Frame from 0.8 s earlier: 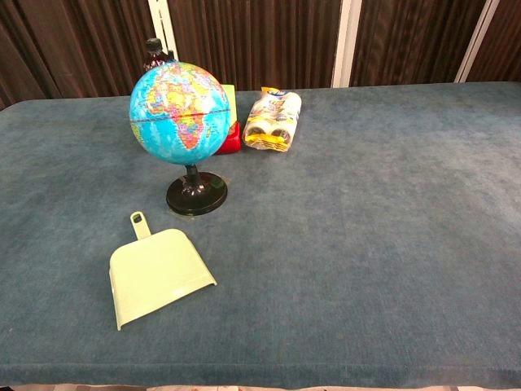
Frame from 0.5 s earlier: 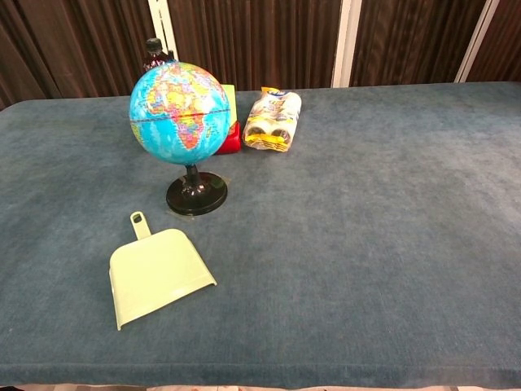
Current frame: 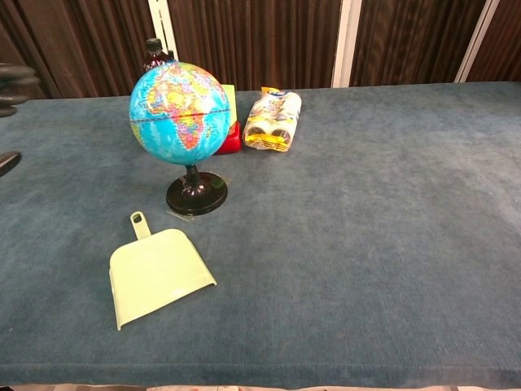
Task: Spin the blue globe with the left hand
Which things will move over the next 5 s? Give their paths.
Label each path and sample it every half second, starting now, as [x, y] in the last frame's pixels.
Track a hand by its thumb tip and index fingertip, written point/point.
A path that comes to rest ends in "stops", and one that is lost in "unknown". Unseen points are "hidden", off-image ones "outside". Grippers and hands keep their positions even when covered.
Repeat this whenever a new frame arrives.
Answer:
blue globe: [182, 126] [182, 126] [182, 126] [182, 126] [185, 125] [187, 125] [186, 125] [183, 126] [182, 125] [185, 124] [194, 122]
left robot hand: [20, 154]/[35, 71] [111, 77]/[103, 7] [151, 76]/[137, 11] [155, 79]/[142, 18] [146, 81]/[133, 26] [139, 83]/[127, 30] [117, 79]/[102, 23] [122, 68]/[109, 8] [147, 67]/[136, 9] [156, 72]/[148, 21] [147, 79]/[142, 31]

